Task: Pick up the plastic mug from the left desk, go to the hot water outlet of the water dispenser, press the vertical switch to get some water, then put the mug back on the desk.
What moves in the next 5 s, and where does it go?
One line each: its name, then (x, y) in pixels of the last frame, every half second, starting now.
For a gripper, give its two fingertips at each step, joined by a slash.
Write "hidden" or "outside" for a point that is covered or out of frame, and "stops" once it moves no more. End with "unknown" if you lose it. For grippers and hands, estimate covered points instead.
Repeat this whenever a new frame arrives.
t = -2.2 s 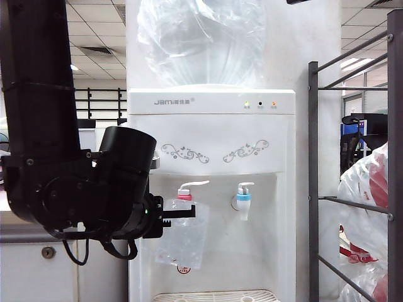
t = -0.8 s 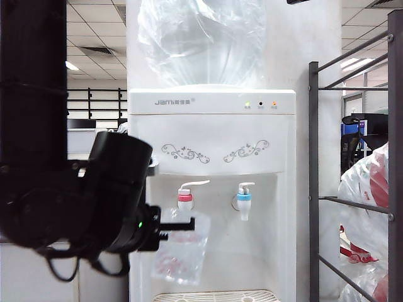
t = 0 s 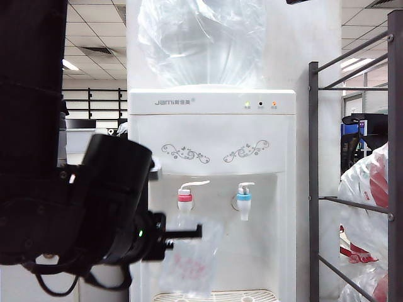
clear plastic mug: (189, 255) (193, 204) (192, 172) (187, 137) (142, 111) (74, 124) (47, 162) (42, 172) (40, 175) stops
robot's left gripper: (153, 237)/(154, 237) (158, 190)/(159, 190) (157, 159)/(158, 159) (151, 124)/(153, 123) (111, 93)/(112, 93) outside (13, 154)/(14, 154) (7, 169)/(8, 169) (7, 170)/(8, 170) outside/(13, 173) outside/(13, 173)

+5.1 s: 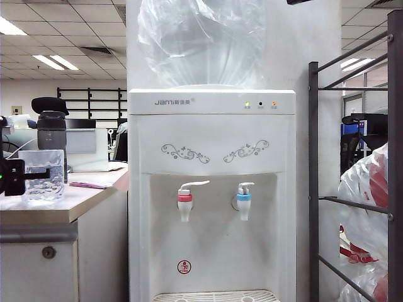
robot's left gripper: outside/(12, 178) outside outside outside outside outside outside outside outside stops

